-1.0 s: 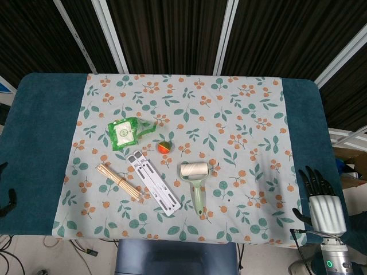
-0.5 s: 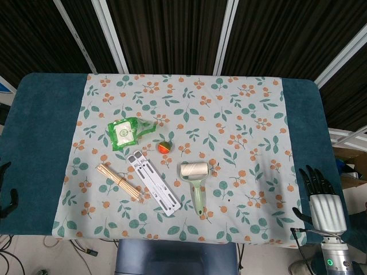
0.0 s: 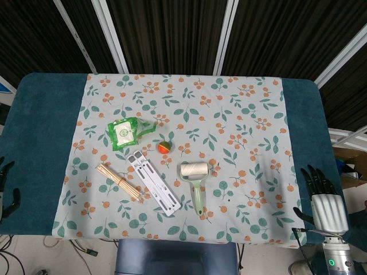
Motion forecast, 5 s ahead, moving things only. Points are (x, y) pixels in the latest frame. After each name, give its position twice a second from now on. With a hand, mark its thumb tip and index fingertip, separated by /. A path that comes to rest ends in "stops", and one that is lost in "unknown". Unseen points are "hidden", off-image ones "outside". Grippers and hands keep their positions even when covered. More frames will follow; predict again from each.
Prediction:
orange and green ball: (164, 148) (164, 148) (164, 148) (164, 148) (164, 148) (164, 148) (161, 151) (160, 154) (160, 154) (169, 143) (182, 131)
right robot hand: (294, 208)/(302, 169) (277, 202)/(277, 163) (237, 171)/(232, 132) (200, 159)/(190, 125) (177, 162)/(169, 133) (168, 163)/(161, 137) (163, 162)/(157, 140) (161, 161)/(156, 144) (161, 161)/(157, 144) (170, 151)/(167, 134) (181, 140)/(180, 121)

